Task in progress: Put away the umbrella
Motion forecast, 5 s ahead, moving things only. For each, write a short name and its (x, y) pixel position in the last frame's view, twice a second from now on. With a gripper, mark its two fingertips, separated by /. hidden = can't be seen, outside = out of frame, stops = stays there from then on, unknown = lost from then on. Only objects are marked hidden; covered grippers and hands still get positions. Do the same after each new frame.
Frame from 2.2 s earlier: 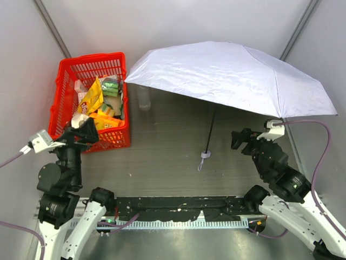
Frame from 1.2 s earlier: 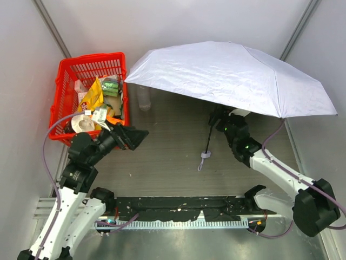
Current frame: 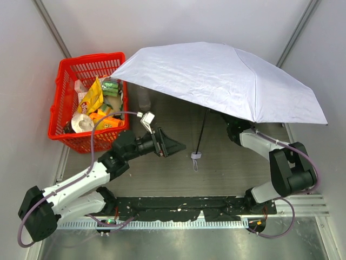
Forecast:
lavender folding umbrella: (221, 88) (238, 66) (252, 53) (234, 61) (246, 62) (236, 77) (229, 70) (222, 62) (222, 64) (226, 67) (227, 62)
robot's left gripper: (178, 143)/(185, 145) (186, 136)/(194, 138) (213, 133)/(221, 137) (223, 141)/(224, 142) (218, 132)/(219, 132) (208, 128)/(225, 138) (212, 134)/(222, 139) (220, 137)/(221, 138) (210, 123)/(212, 124) stops
robot's right gripper: (203, 97)/(208, 98) (216, 79)/(217, 79) (226, 79)/(226, 79) (221, 96)/(220, 95) (228, 77)/(232, 80) (213, 90)/(213, 91) (218, 84)/(218, 84) (222, 77)/(225, 79) (228, 65)/(234, 72) (244, 61)/(249, 67) (239, 41)/(242, 47)

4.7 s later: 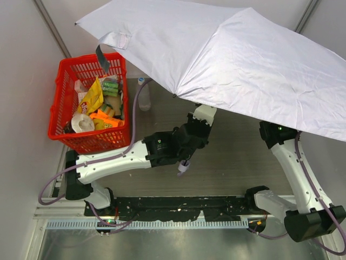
lavender folding umbrella: (227, 64) (227, 60) (227, 56) (233, 51) (237, 70) (243, 63) (238, 66) (240, 61) (234, 63) (232, 64) (237, 66)
robot's left gripper: (207, 122)/(209, 123) (209, 122)/(211, 123) (210, 121)/(212, 121) (211, 115)/(214, 116) (208, 128)/(210, 129) (210, 124)/(212, 125) (203, 119)/(215, 125) (217, 121)/(218, 121) (216, 122)/(217, 122) (216, 123)/(217, 123) (223, 129)/(224, 129)
robot's right gripper: (241, 48)/(244, 54) (243, 35)/(244, 41) (239, 32)/(240, 35) (243, 27)/(244, 30) (243, 55)/(245, 57) (218, 67)/(224, 72) (207, 79)/(208, 80) (205, 77)/(205, 77) (224, 60)/(225, 67) (239, 46)/(236, 54) (231, 51)/(231, 60)

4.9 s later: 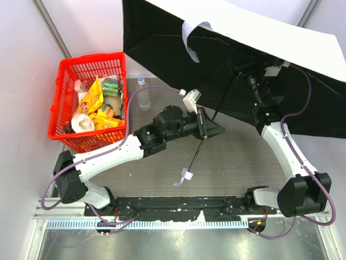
lavender folding umbrella: (238, 66) (234, 65) (228, 64) (224, 86) (227, 103) (217, 58) (220, 52) (224, 53) (228, 55) (231, 56) (232, 56)
robot's left gripper: (223, 128)/(224, 129) (223, 128)/(224, 128) (218, 124)/(220, 124) (222, 148)/(223, 148) (219, 149)/(220, 150) (221, 122)/(222, 122) (220, 115)/(221, 115) (222, 118)/(223, 118) (227, 124)/(228, 124) (228, 121)/(229, 121) (227, 117)/(228, 117)
robot's right gripper: (231, 52)/(230, 61) (237, 48)/(236, 54) (230, 50)/(230, 53) (226, 66)/(226, 67) (232, 68)/(234, 68) (222, 60)/(226, 65) (221, 53)/(222, 61) (227, 45)/(226, 52) (227, 43)/(225, 50) (230, 41)/(228, 46) (232, 39)/(229, 45)

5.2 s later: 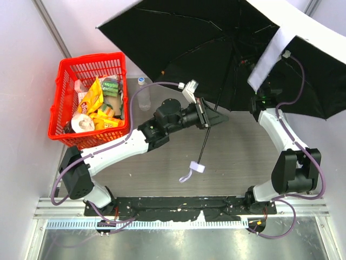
lavender folding umbrella: (232, 56) (234, 57) (236, 59) (217, 77) (218, 76) (205, 102) (204, 106) (203, 110) (207, 108) (208, 105) (199, 99)
robot's left gripper: (228, 119)/(229, 119) (222, 116)/(224, 116) (221, 106)/(222, 105) (204, 118)/(213, 117) (210, 132)/(210, 132) (199, 132)/(209, 133) (157, 110)/(171, 116) (175, 91)/(184, 92) (188, 91)/(196, 101) (198, 83)/(210, 90) (198, 86)/(201, 88)
robot's right gripper: (235, 40)/(233, 42) (234, 47)/(234, 49) (228, 49)/(229, 52) (211, 79)/(212, 81) (210, 74)/(211, 76) (201, 107)/(203, 108) (203, 104)/(205, 102) (203, 114)/(203, 111) (203, 114)/(204, 110) (197, 113)/(198, 109) (197, 117)/(204, 111)

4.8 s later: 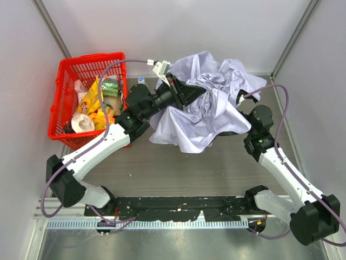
lavender folding umbrella: (204, 102) (187, 93) (181, 86) (180, 95) (184, 114) (182, 114) (180, 114) (181, 113) (189, 110) (184, 114) (188, 118)
robot's left gripper: (202, 87)/(205, 89) (178, 80)/(182, 81) (176, 75)/(181, 76) (174, 76)/(178, 76) (172, 93)/(176, 92) (172, 91)/(176, 89) (172, 94)/(176, 91) (174, 97)/(178, 94) (164, 88)/(176, 79) (173, 80)/(179, 80) (188, 85)/(193, 91)
robot's right gripper: (196, 115)/(197, 111) (219, 133)/(232, 135) (223, 108)/(234, 106) (220, 100)/(220, 100) (249, 75)/(260, 77) (224, 100)/(239, 96) (199, 142)/(206, 136) (191, 130)/(192, 129) (195, 127)/(195, 127) (198, 130)/(198, 130) (198, 129)/(198, 129)

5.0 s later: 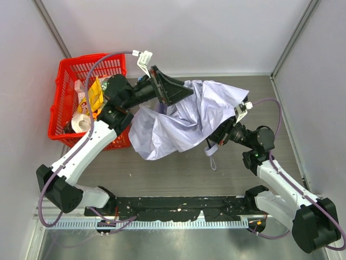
lavender folding umbrella: (188, 118) (187, 118) (189, 116) (182, 109) (178, 99) (182, 99) (179, 101) (178, 107) (169, 112) (161, 115) (162, 123)
robot's left gripper: (187, 84)/(193, 90) (176, 89)/(185, 92) (193, 87)/(198, 88) (180, 82)/(183, 83) (173, 71)/(177, 72) (175, 71)/(178, 72) (170, 70)/(174, 71) (169, 74)/(173, 74) (159, 80)/(161, 79) (152, 83)/(155, 82) (163, 93)/(166, 92)
robot's right gripper: (198, 129)/(198, 129) (197, 129)/(197, 128) (197, 128)/(197, 128) (207, 121)/(217, 120) (212, 123)/(217, 125) (204, 113)/(209, 119) (205, 119)/(211, 124) (201, 113)/(201, 113) (206, 116)/(204, 117) (218, 105)/(229, 100) (162, 127)/(172, 116)

